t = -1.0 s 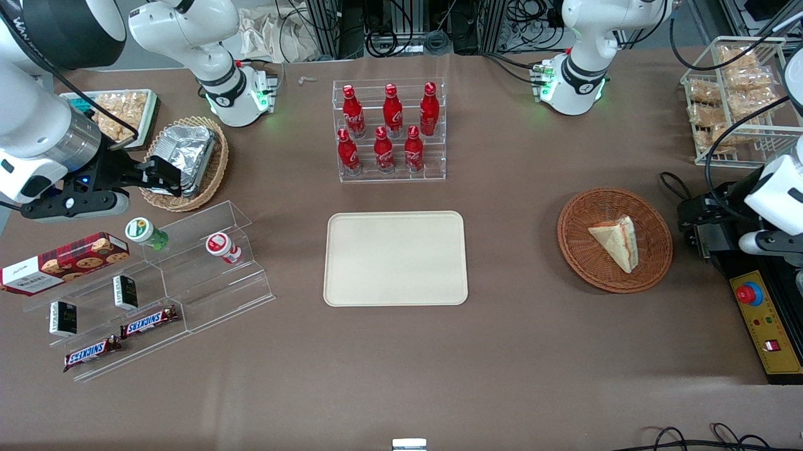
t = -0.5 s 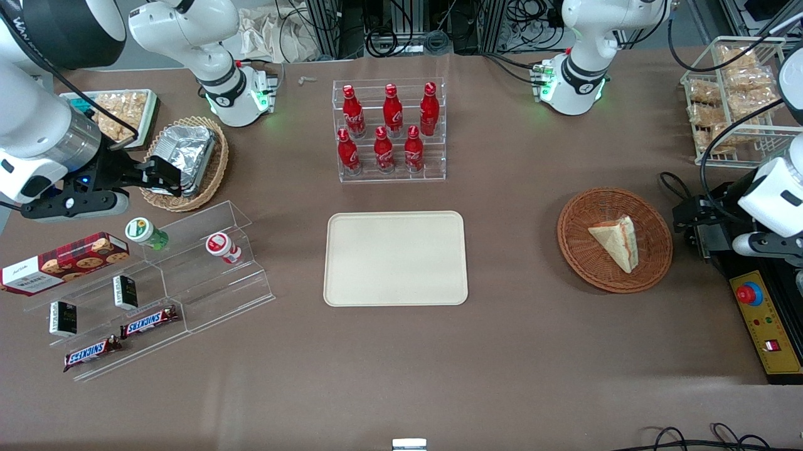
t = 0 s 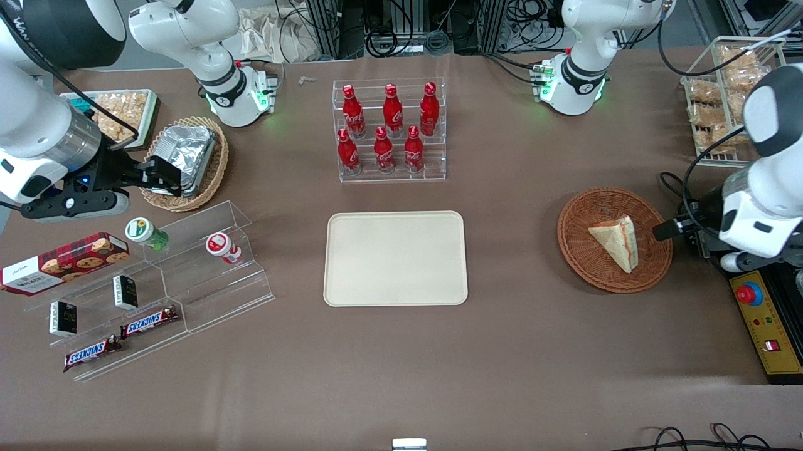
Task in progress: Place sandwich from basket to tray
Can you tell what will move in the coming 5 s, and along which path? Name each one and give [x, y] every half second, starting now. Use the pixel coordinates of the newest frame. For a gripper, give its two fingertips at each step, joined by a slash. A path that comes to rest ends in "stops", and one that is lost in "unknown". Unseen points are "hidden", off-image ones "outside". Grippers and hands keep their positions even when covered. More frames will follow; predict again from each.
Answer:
triangular sandwich: [617, 242] [617, 242] [617, 242] [617, 242] [617, 242] [621, 242] [639, 243] [666, 236] [662, 221] [551, 225] [476, 245]
gripper: [656, 238]/[697, 223] [629, 235]/[657, 212] [617, 233]/[644, 211] [610, 236]/[637, 215] [608, 237]/[634, 217] [612, 237]/[627, 224] [629, 238]/[636, 231] [663, 230]/[670, 225] [665, 206]/[675, 203] [541, 212]/[550, 211] [469, 226]/[477, 226]

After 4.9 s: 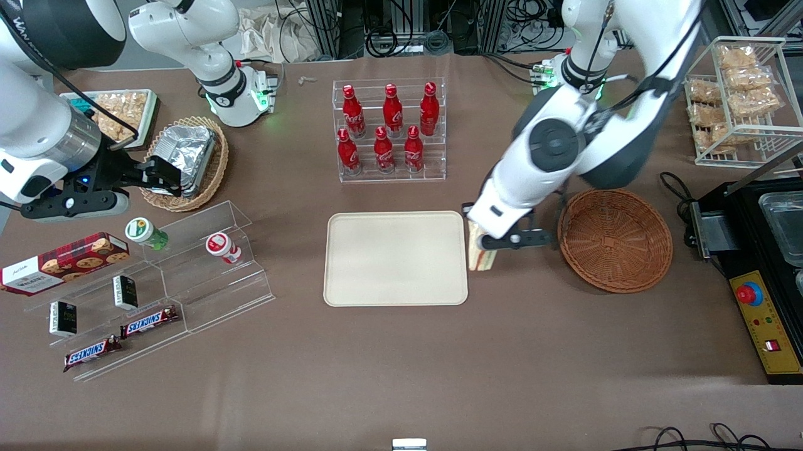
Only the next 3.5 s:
triangular sandwich: [482, 243] [460, 251] [453, 253] stops
gripper: [479, 223]/[488, 222] [454, 235]/[462, 234] [449, 239]/[457, 238] [449, 244]/[456, 243] [436, 245]/[465, 241] [428, 250]/[462, 245] [455, 268]/[493, 257] [493, 261]/[535, 249]

